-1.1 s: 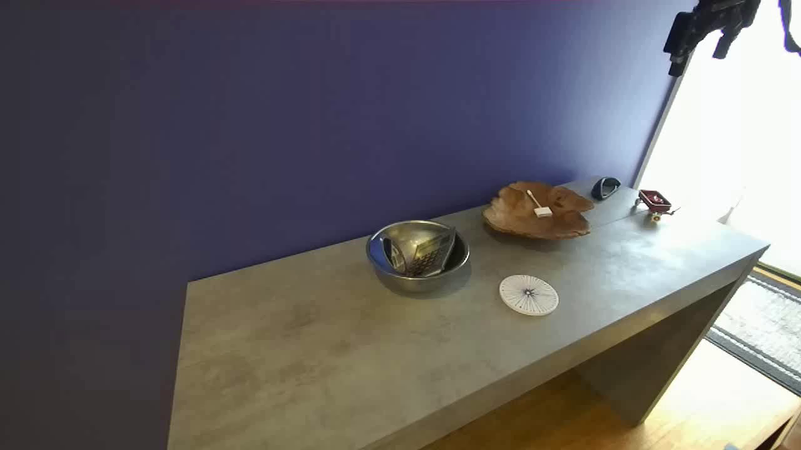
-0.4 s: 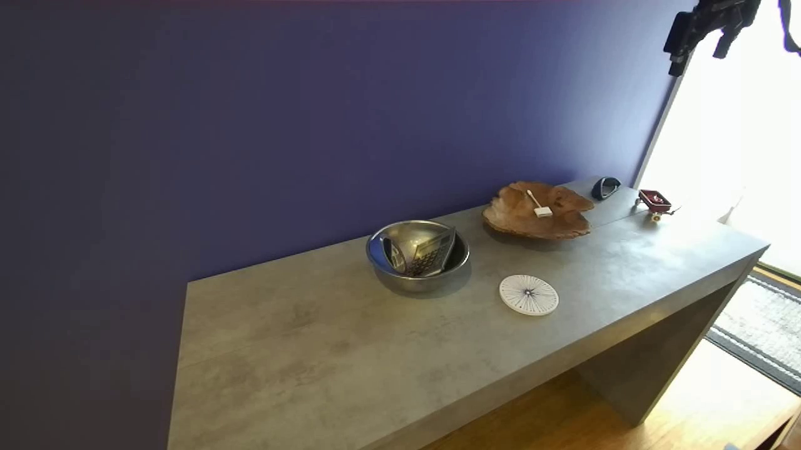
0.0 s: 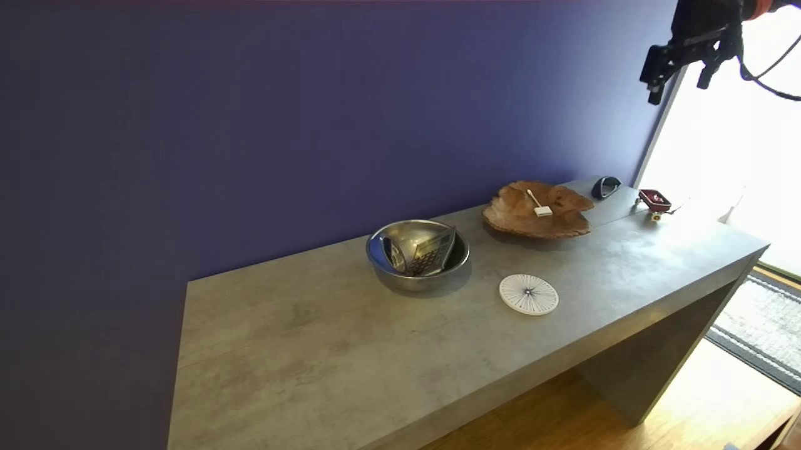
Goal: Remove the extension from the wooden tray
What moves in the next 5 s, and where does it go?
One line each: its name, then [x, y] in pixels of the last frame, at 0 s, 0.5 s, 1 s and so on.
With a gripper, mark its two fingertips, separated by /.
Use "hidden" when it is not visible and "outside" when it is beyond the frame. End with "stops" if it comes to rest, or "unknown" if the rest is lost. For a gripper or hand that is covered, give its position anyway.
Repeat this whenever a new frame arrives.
gripper: [698, 89]/[654, 103] [620, 178]/[587, 188] [601, 188]/[569, 195] [553, 201]/[524, 200] [550, 200]/[522, 200] [556, 199]/[530, 201] [549, 204]/[531, 205] [545, 201]/[530, 202] [538, 204]/[532, 204] [536, 204]/[534, 204] [540, 196]/[538, 196]

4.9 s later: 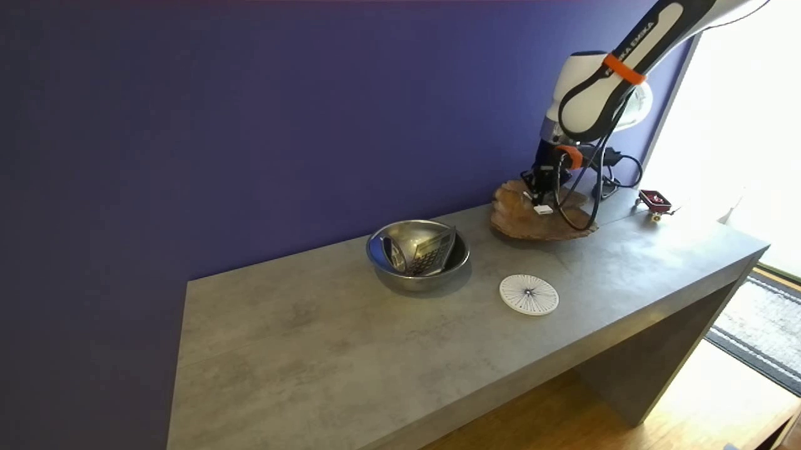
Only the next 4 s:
small white flat brush: [538, 204] [549, 196] [560, 189] [566, 200] [566, 217] [561, 235] [562, 260] [552, 275] [539, 279]
gripper: [537, 204]/[535, 204] [554, 179]/[553, 179] [562, 184]/[561, 183] [567, 205]/[567, 204] [572, 230]/[572, 230] [550, 231]/[551, 232] [566, 264]/[567, 265] [547, 276]/[548, 277] [532, 281]/[533, 282]

